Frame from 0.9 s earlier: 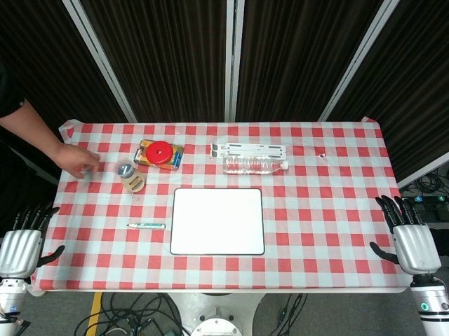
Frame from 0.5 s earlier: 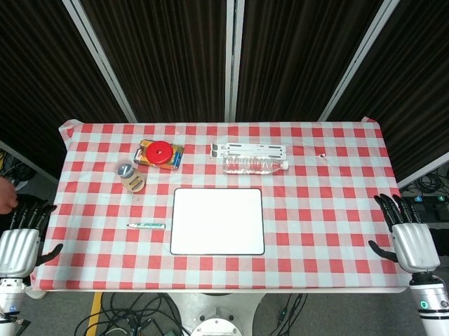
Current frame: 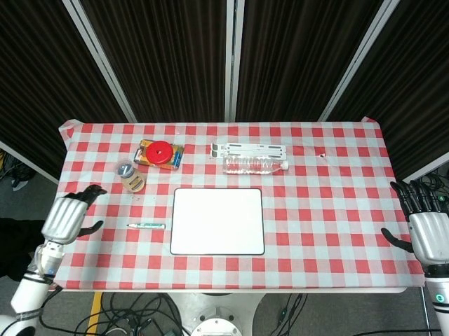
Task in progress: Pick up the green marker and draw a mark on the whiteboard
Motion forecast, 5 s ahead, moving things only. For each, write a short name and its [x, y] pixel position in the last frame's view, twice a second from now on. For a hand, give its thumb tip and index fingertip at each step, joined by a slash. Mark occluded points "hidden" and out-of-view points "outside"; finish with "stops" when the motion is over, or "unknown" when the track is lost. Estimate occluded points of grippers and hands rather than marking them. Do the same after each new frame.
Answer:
green marker: [147, 226] [147, 226] [147, 226] [147, 226] [148, 226] [161, 223] [189, 216] [210, 211] [210, 224] [206, 229] [211, 225]
left robot hand: [102, 223]/[106, 192] [140, 230]/[147, 209] [152, 231]/[158, 214] [156, 231]/[161, 217] [157, 230]/[163, 218] [170, 226]/[174, 216] [199, 218]/[200, 210] [220, 213]/[220, 207] [218, 225]/[219, 218] [215, 230]/[215, 222] [219, 226]/[220, 218]
right robot hand: [382, 230]/[391, 183] [384, 232]/[392, 186] [383, 232]/[392, 186] [385, 233]/[394, 187] [385, 234]/[395, 188] [386, 235]/[397, 189] [385, 236]/[395, 189] [382, 234]/[391, 188] stops

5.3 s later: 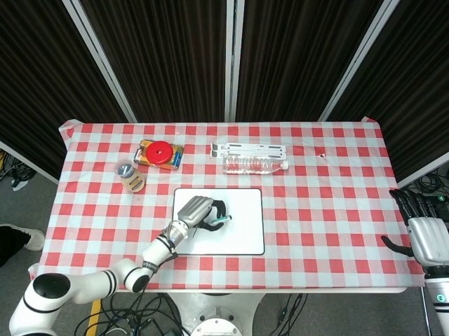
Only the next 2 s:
green marker: [214, 223] [232, 225] [206, 214] [165, 209] [142, 210]
left robot hand: [222, 224]/[223, 216] [242, 226]/[243, 219] [216, 217]/[217, 209] [174, 213]/[178, 203] [149, 216]/[156, 202]
right robot hand: [382, 237]/[390, 191] [390, 238]/[400, 192] [387, 238]/[397, 192] [384, 240]/[393, 194] [384, 242]/[394, 195]

